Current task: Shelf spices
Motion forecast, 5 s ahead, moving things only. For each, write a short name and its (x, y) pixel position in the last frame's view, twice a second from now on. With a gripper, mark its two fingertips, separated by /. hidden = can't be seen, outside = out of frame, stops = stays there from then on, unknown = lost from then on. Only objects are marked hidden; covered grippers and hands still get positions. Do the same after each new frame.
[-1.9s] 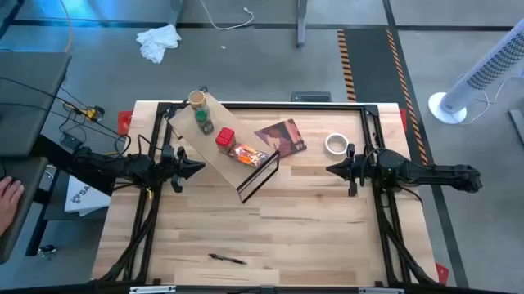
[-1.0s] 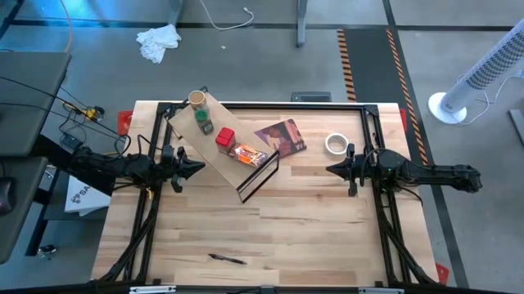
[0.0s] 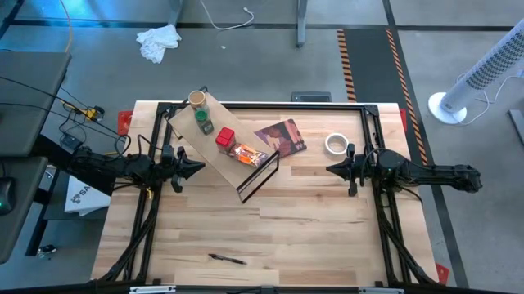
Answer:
robot's left gripper: (205, 165)/(205, 165) (205, 164)/(205, 164) (205, 163)/(205, 163) (178, 121)/(178, 121) (157, 84)/(157, 84) (167, 108)/(167, 108) (159, 121)/(159, 121) (173, 116)/(173, 116) (172, 106)/(172, 106) stops
robot's right gripper: (326, 169)/(326, 169) (326, 169)/(326, 169) (326, 169)/(326, 169) (326, 169)/(326, 169) (347, 140)/(347, 140) (315, 141)/(315, 141) (277, 167)/(277, 167) (285, 167)/(285, 167) (278, 158)/(278, 158) (276, 155)/(276, 155) (281, 145)/(281, 145)

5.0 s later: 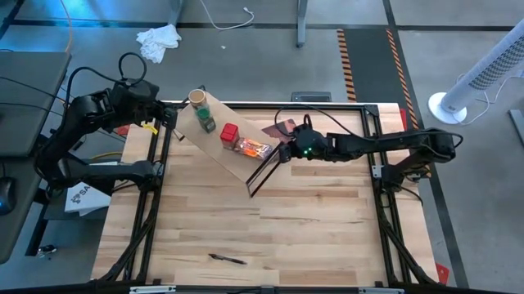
wooden shelf with black frame: (228, 140) (233, 136) (233, 136) (233, 136) (233, 136) (233, 136) (240, 140) (249, 145) (257, 149) (261, 153) (262, 153)
spice jar with tan lid: (199, 101) (203, 101) (203, 101) (203, 101) (203, 101) (203, 101) (210, 107) (215, 114) (222, 123) (224, 130) (224, 130)
spice jar with green lid: (206, 119) (212, 118) (212, 118) (212, 118) (212, 118) (212, 118) (221, 124) (227, 130) (235, 138) (240, 143) (240, 143)
spice tin with red lid: (230, 136) (238, 132) (238, 132) (238, 132) (238, 132) (238, 132) (249, 136) (257, 140) (266, 145) (271, 149) (272, 149)
orange snack packet: (254, 148) (263, 141) (263, 141) (263, 141) (263, 141) (263, 141) (273, 144) (280, 147) (290, 149) (295, 150) (295, 150)
robot's left gripper: (172, 104)/(172, 104) (173, 106)/(173, 106) (163, 109)/(163, 109) (171, 117)/(171, 117) (170, 109)/(170, 109) (173, 113)/(173, 113) (181, 123)/(181, 123) (184, 135)/(184, 135) (193, 151)/(193, 151) (196, 165)/(196, 165) (196, 158)/(196, 158)
robot's right gripper: (281, 145)/(281, 145) (294, 135)/(294, 135) (308, 118)/(308, 118) (310, 119)/(310, 119) (310, 120)/(310, 120) (309, 121)/(309, 121) (309, 121)/(309, 121) (309, 121)/(309, 121) (310, 127)/(310, 127) (323, 129)/(323, 129) (332, 142)/(332, 142)

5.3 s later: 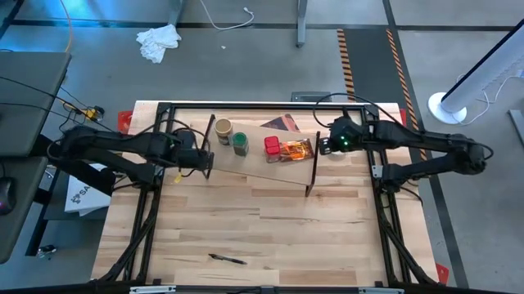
wooden shelf with black frame: (263, 154) (263, 162) (263, 172) (262, 184) stops
spice jar with tan lid: (224, 131) (225, 145) (225, 159) (222, 170) stops
spice jar with green lid: (241, 144) (243, 156) (244, 169) (242, 180) stops
spice tin with red lid: (273, 149) (275, 156) (277, 165) (276, 179) (276, 184) stops
orange snack packet: (296, 150) (297, 154) (299, 160) (298, 174) (299, 179) stops
robot's left gripper: (197, 157)/(197, 157) (205, 177)/(205, 177) (203, 184)/(203, 184) (199, 183)/(199, 183) (199, 181)/(199, 181) (189, 174)/(189, 174) (211, 153)/(213, 154) (209, 110)/(209, 130) (221, 127)/(222, 151) (222, 154)/(220, 175) (219, 158)/(216, 179)
robot's right gripper: (327, 143)/(327, 143) (320, 141)/(320, 141) (316, 154)/(316, 154) (318, 171)/(318, 171) (320, 173)/(320, 173) (327, 170)/(327, 170) (337, 161)/(337, 161) stops

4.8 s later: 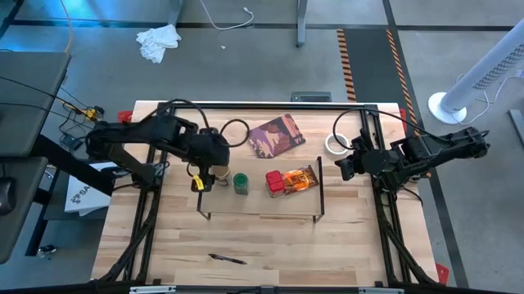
spice jar with tan lid: (221, 172) (221, 173) (217, 180) (197, 211) hidden hidden hidden (187, 241) stops
robot's left gripper: (220, 156)/(218, 178) (222, 161)/(219, 181) (225, 166)/(223, 182) (200, 188)/(199, 205) (199, 217)/(195, 235) (192, 233)/(188, 250) (191, 232)/(188, 251) (190, 224)/(187, 245) (220, 187)/(224, 208) (237, 170)/(236, 192) (244, 168)/(241, 189)
robot's right gripper: (335, 163)/(335, 163) (335, 162)/(335, 162) (335, 161)/(335, 161) (335, 161)/(335, 161) (324, 168)/(324, 168) (322, 168)/(322, 168) (322, 170)/(322, 170) (322, 168)/(322, 168) (307, 169)/(307, 166) (307, 173)/(307, 167) (307, 173)/(307, 167)

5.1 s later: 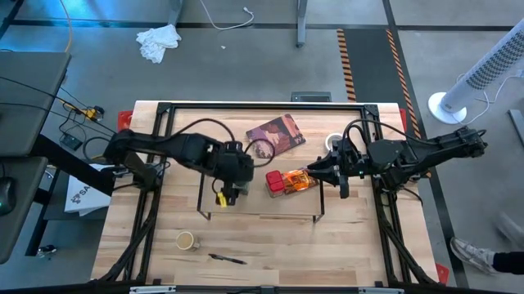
robot's left gripper: (244, 167)/(241, 188) (243, 173)/(240, 193) (246, 174)/(243, 194) (239, 183)/(237, 195) (214, 234)/(207, 246) (219, 236)/(212, 247) (228, 226)/(222, 239) (233, 229)/(227, 243) (240, 232)/(235, 245) (233, 231)/(228, 245) (234, 228)/(228, 246)

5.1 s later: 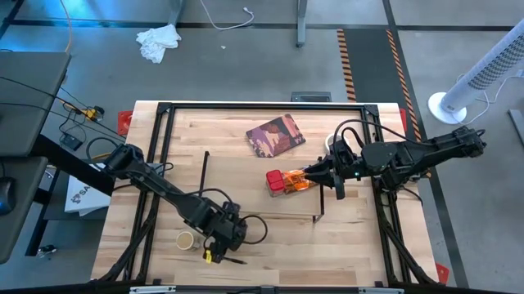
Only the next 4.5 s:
spice tin with red lid: (276, 183) (276, 183) (276, 183) (275, 183) (269, 188) (264, 194) stops
robot's left gripper: (234, 228)/(228, 246) (256, 203)/(250, 223) (252, 190)/(251, 209) (256, 185)/(256, 205) (237, 191)/(238, 211) (241, 193)/(240, 213) (252, 177)/(249, 196) (256, 178)/(253, 197) (255, 180)/(254, 199) (252, 192)/(252, 212)
robot's right gripper: (304, 176)/(304, 171) (298, 183)/(297, 177) (289, 175)/(289, 175) (284, 174)/(284, 174) (273, 186)/(273, 186) (277, 200)/(277, 200) (275, 204)/(275, 204) (273, 202)/(273, 202) (270, 205)/(270, 205) (270, 200)/(270, 200)

